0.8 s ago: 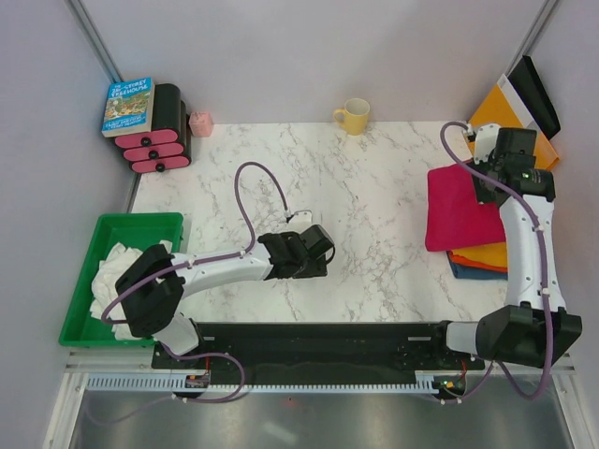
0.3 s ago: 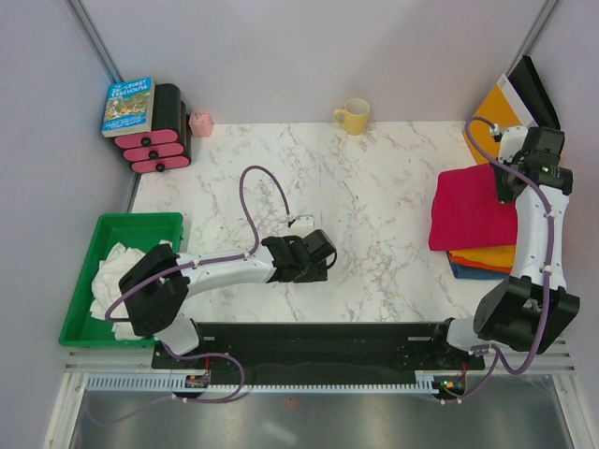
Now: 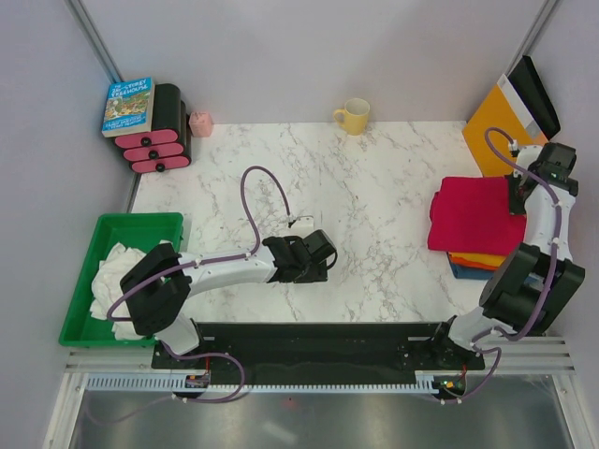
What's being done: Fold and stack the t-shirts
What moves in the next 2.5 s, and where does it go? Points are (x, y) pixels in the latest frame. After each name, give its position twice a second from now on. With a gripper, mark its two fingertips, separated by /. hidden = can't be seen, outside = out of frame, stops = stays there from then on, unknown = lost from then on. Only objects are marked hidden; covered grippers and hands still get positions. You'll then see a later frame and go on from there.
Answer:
folded red t-shirt: (477, 215) (486, 215) (489, 218) stops
robot's left gripper: (299, 275)/(321, 274) (301, 281)/(322, 281) (309, 283)/(330, 284) (313, 285)/(335, 286) (315, 288)/(337, 289) (317, 289)/(340, 290)
robot's right gripper: (517, 211)/(517, 211) (530, 229)/(530, 229) (520, 210)/(549, 214) (502, 204)/(502, 204) (474, 240)/(475, 240) (485, 171)/(521, 168)

